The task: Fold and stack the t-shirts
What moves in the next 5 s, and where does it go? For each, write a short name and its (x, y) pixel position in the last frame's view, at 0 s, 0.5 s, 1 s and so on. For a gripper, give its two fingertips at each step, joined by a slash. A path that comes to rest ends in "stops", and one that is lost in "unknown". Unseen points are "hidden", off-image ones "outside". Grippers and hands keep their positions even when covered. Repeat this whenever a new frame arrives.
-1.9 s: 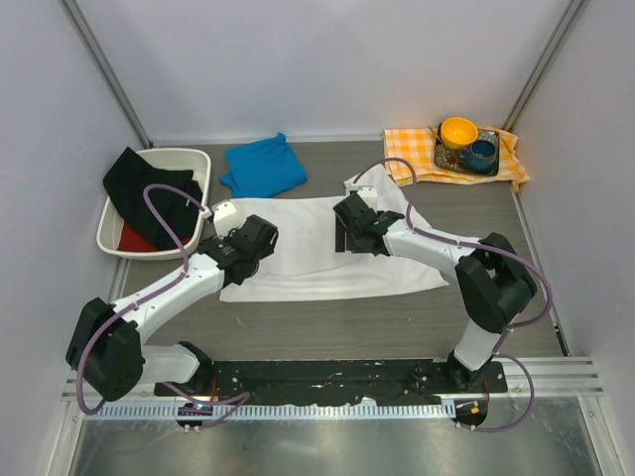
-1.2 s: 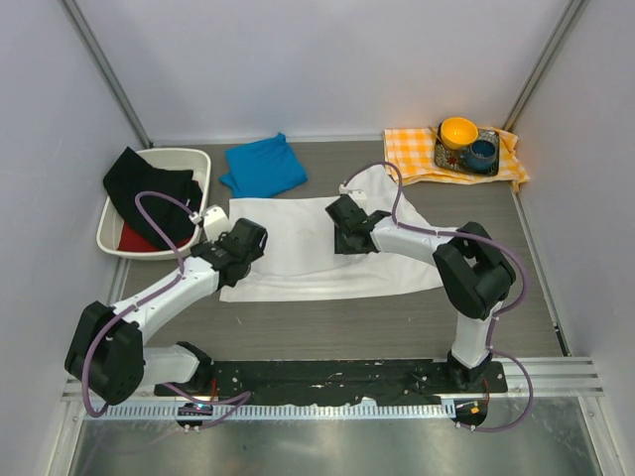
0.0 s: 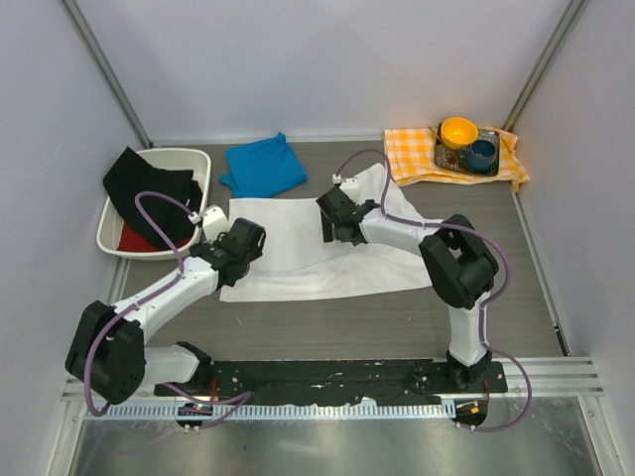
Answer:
white t-shirt: (332, 244) (332, 246) (332, 246) (332, 246) (332, 246) (332, 246) (332, 247) (328, 256) (326, 282) (323, 295) (323, 295)
robot's left gripper: (217, 266)/(246, 249) (224, 271)/(249, 257) (238, 263)/(238, 263) (228, 266)/(228, 266) (214, 275)/(241, 258) (221, 277)/(250, 259) (234, 283)/(263, 269) (236, 296)/(266, 283) (229, 324)/(259, 308) (236, 285)/(269, 271) (229, 248)/(257, 231)
robot's right gripper: (335, 234)/(365, 231) (351, 224)/(386, 223) (357, 235)/(391, 234) (357, 237)/(391, 236) (358, 241)/(392, 239) (363, 242)/(396, 243) (383, 276)/(417, 279) (374, 286)/(407, 289) (368, 326)/(403, 328) (349, 300)/(385, 300) (395, 208)/(425, 218)

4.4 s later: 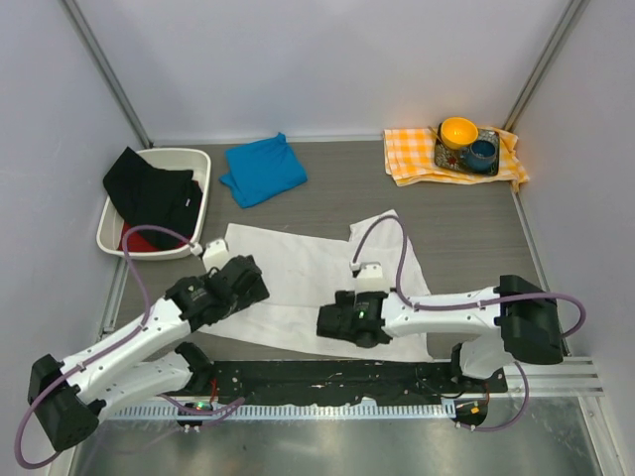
white t-shirt: (323, 295) (323, 295) (323, 295) (323, 295) (323, 295) (323, 295) (322, 295) (323, 289) (328, 275) (329, 279) (327, 291)
robot's left gripper: (231, 303)/(264, 288) (232, 248)/(262, 233) (228, 216)/(248, 202) (222, 226)/(237, 215) (232, 233)/(239, 228) (235, 229)/(235, 229) (234, 229)/(234, 229) (233, 229)/(233, 229) (232, 227)/(232, 227) (220, 224)/(220, 224) (220, 265)/(220, 265)
robot's right gripper: (355, 320)/(392, 319) (392, 211)/(423, 221) (391, 197)/(414, 205) (386, 201)/(409, 208) (386, 204)/(408, 211) (386, 209)/(405, 215) (387, 212)/(401, 217) (394, 215)/(394, 215) (396, 188)/(396, 188) (394, 200)/(394, 200) (408, 238)/(408, 238)

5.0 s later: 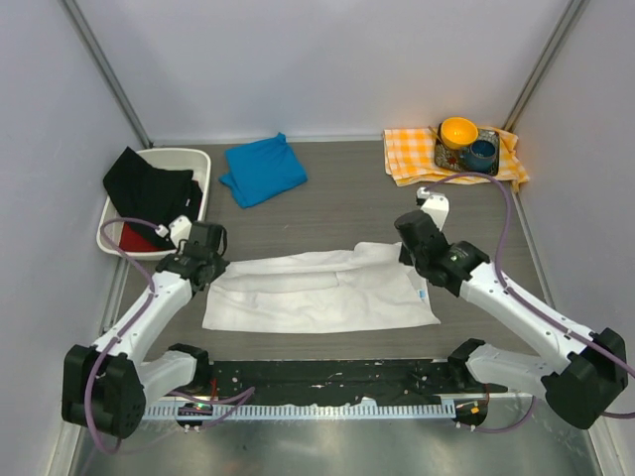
white t-shirt: (326, 293) (322, 296) (322, 297) (322, 297) (322, 297) (320, 291) (308, 255) (305, 244) stops
robot's left gripper: (218, 267)/(218, 267) (214, 281)/(214, 281) (201, 295)/(226, 271) (222, 260)/(248, 239) (233, 264)/(259, 245) (231, 267)/(257, 249) (228, 263)/(253, 244) (243, 272)/(270, 255) (232, 277)/(261, 261) (222, 277)/(251, 261) (231, 296)/(259, 281)
robot's right gripper: (408, 248)/(408, 248) (400, 285)/(400, 285) (385, 294)/(422, 297) (389, 250)/(423, 259) (362, 251)/(392, 259) (357, 249)/(386, 259) (328, 186)/(354, 196) (318, 173)/(344, 181) (326, 178)/(357, 183) (301, 252)/(331, 251) (323, 238)/(355, 237)

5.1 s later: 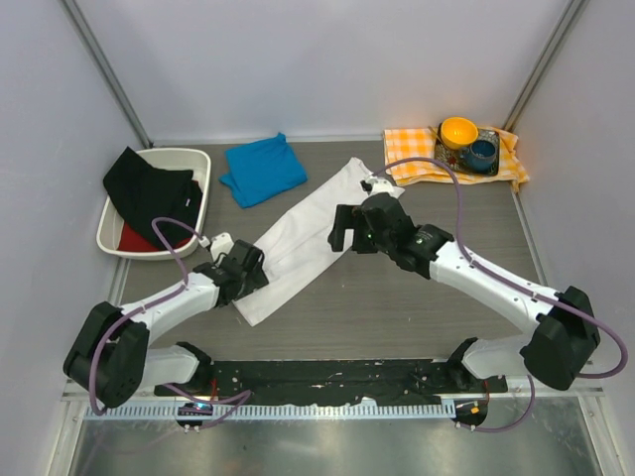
white t-shirt: (307, 243) (323, 239) (343, 240) (353, 245) stops
robot's left gripper: (234, 295)/(261, 281) (260, 307)/(288, 295) (341, 316)/(373, 315) (369, 343)/(402, 352) (283, 304)/(315, 301) (232, 310)/(263, 300) (233, 311)/(263, 299) (232, 311)/(262, 300) (231, 313)/(261, 301) (235, 312)/(266, 302) (259, 303)/(291, 297)
robot's right gripper: (330, 239)/(362, 238) (344, 242)/(378, 241) (363, 244)/(398, 243) (379, 242)/(415, 243) (356, 266)/(388, 265) (322, 305)/(343, 299) (324, 315)/(337, 311) (329, 314)/(334, 313) (333, 313)/(333, 313) (358, 308)/(358, 308) (356, 313)/(391, 308)

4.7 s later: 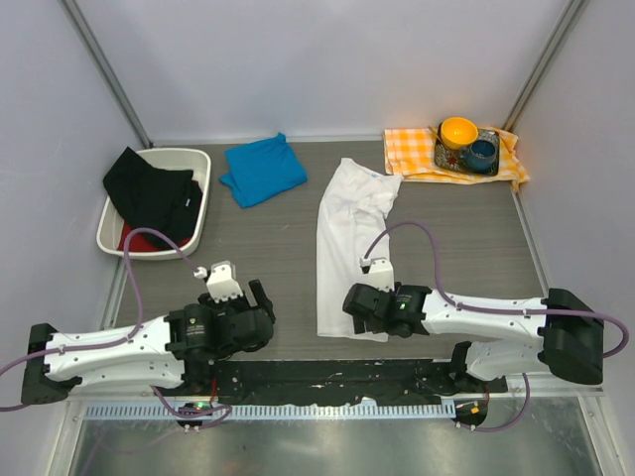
white t-shirt: (354, 249) (354, 250) (354, 251) (353, 254) (351, 267) (349, 274) (349, 274) (346, 251) (347, 254) stops
robot's left gripper: (240, 311)/(272, 302) (293, 288)/(326, 284) (325, 295)/(355, 291) (329, 308)/(356, 303) (316, 332)/(343, 327) (319, 305)/(351, 303) (255, 289)/(286, 280) (246, 284)/(279, 274) (273, 282)/(304, 273) (276, 317)/(306, 311) (309, 328)/(331, 322)
robot's right gripper: (360, 322)/(386, 318) (353, 299)/(389, 294) (372, 281)/(410, 282) (387, 277)/(424, 280) (387, 268)/(424, 271) (342, 207)/(374, 211) (341, 200)/(370, 206) (321, 171)/(347, 177) (345, 188)/(375, 192) (367, 264)/(401, 266) (368, 312)/(399, 315)

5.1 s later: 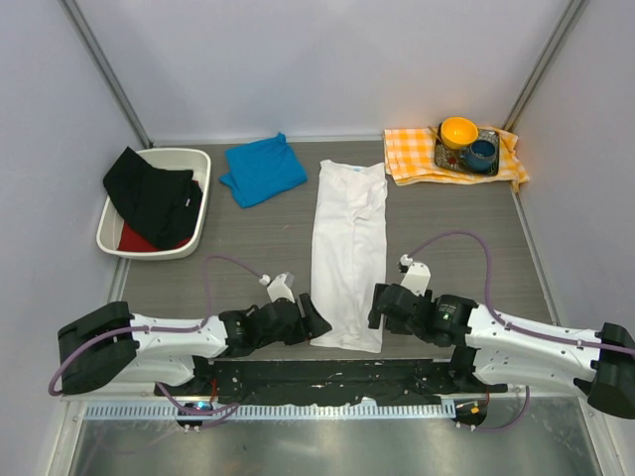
white t-shirt: (349, 255) (349, 255) (350, 255) (345, 259) (344, 260) (344, 260) (344, 260) (344, 259) (343, 257) (343, 239) (350, 231)
robot's left gripper: (314, 332)/(331, 326) (311, 334)/(322, 330) (324, 331)/(324, 331) (309, 334)/(309, 334) (311, 333)/(311, 333) (311, 333)/(311, 333) (311, 333)/(311, 333) (310, 333)/(310, 333) (303, 332)/(303, 332) (304, 296)/(304, 296) (321, 266)/(321, 266)
robot's right gripper: (370, 318)/(401, 321) (369, 327)/(400, 330) (371, 329)/(401, 334) (368, 339)/(394, 344) (350, 348)/(374, 352) (358, 350)/(375, 353) (359, 344)/(374, 348) (357, 343)/(366, 346) (360, 340)/(360, 340) (360, 297)/(360, 297) (378, 266)/(378, 266)

